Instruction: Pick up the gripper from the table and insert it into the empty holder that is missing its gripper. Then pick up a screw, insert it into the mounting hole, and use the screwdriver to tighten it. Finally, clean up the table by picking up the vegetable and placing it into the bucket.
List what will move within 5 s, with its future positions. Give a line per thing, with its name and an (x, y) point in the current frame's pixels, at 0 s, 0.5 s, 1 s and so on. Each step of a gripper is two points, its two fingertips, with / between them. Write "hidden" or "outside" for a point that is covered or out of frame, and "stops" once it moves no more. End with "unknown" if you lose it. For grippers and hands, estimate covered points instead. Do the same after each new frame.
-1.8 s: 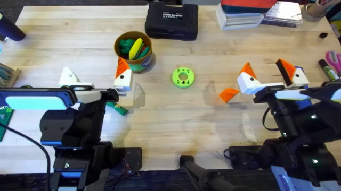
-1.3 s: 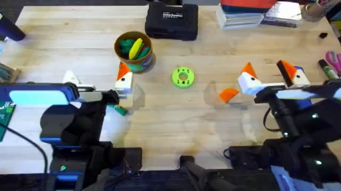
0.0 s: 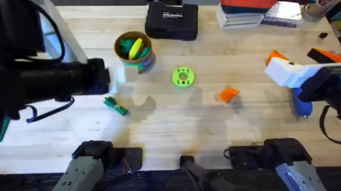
left gripper: (72, 75)/(121, 73) (91, 31)/(143, 28) (104, 11)/(166, 30) (137, 63)/(183, 93) (142, 72)/(184, 102) stops
right gripper: (274, 50)/(311, 49) (274, 50)/(311, 49) (274, 50)/(311, 49) (274, 50)/(311, 49) (274, 50)/(311, 49) (274, 50)/(311, 49) (259, 61)/(292, 59) (241, 76)/(270, 71) (224, 96)/(246, 86) (222, 100)/(239, 90) (226, 88)/(236, 81)

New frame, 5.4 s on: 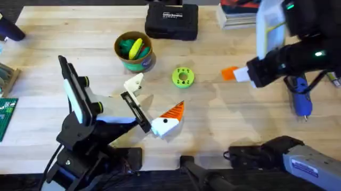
orange gripper fingertip: (230, 73) (198, 58) (167, 67) (158, 74) (155, 80) (151, 79) (147, 80) (144, 81) (140, 81) (137, 80) (134, 79)
left gripper: (142, 73)/(184, 100) (142, 73)/(184, 100) (142, 73)/(184, 100) (142, 73)/(184, 100) (142, 73)/(184, 100) (139, 72)/(181, 96) (138, 71)/(181, 95) (138, 71)/(181, 95) (136, 71)/(179, 93) (137, 70)/(177, 90) (147, 70)/(174, 87)
right gripper: (230, 75)/(234, 72) (200, 60)/(202, 60) (166, 68)/(169, 72) (160, 73)/(164, 77) (159, 78)/(162, 82) (155, 77)/(158, 82) (150, 77)/(153, 82) (146, 78)/(149, 82) (142, 77)/(146, 82) (138, 75)/(142, 80) (134, 74)/(138, 79)

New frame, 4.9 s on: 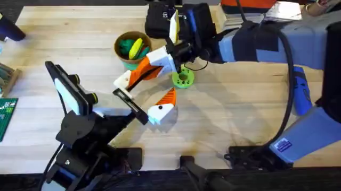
orange gripper fingertip: (134, 79) (134, 79) (134, 79) (145, 81) stops
left gripper: (147, 71)/(174, 87) (146, 70)/(174, 86) (147, 71)/(174, 87) (159, 75)/(182, 97) stops
right gripper: (134, 74)/(139, 79) (133, 74)/(137, 79) (134, 74)/(138, 79) (136, 68)/(145, 76) (141, 56)/(156, 68) (154, 60)/(168, 65) (169, 75)/(179, 72) (176, 81)/(184, 74) (176, 81)/(184, 74) stops

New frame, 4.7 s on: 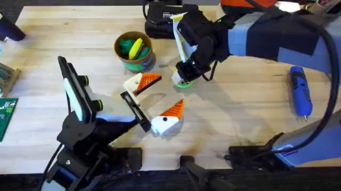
small black screw: hidden hidden (182, 79) (180, 65) (162, 50) (145, 72) (137, 80) stops
right gripper: (177, 81)/(184, 75) (179, 81)/(183, 78) (181, 79)/(183, 79) (179, 64)/(181, 65) (161, 48)/(163, 49) (144, 70)/(147, 71) (136, 78)/(138, 79) stops

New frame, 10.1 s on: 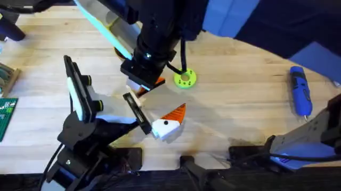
orange gripper fingertip: (150, 84) (149, 84) (149, 84) (149, 83) (149, 83) (149, 83) (149, 83) (155, 89) (159, 93) stops
small black screw: hidden hidden hidden hidden (138, 82) (138, 82) (138, 82) (143, 89) (147, 94) stops
left gripper: (165, 80)/(186, 103) (164, 80)/(185, 102) (164, 80)/(185, 101) (164, 79)/(185, 101) (164, 79)/(185, 101) (164, 79)/(185, 101) (164, 79)/(185, 101) (169, 84)/(178, 94) (173, 88)/(174, 90) stops
right gripper: (137, 83)/(139, 84) (136, 83)/(138, 84) (136, 83)/(138, 84) (131, 89)/(145, 77) (140, 75)/(159, 58) (167, 74)/(186, 56) (201, 86)/(215, 70) (211, 92)/(221, 75) (211, 80)/(224, 65) (247, 66)/(259, 54) (282, 59)/(290, 49)

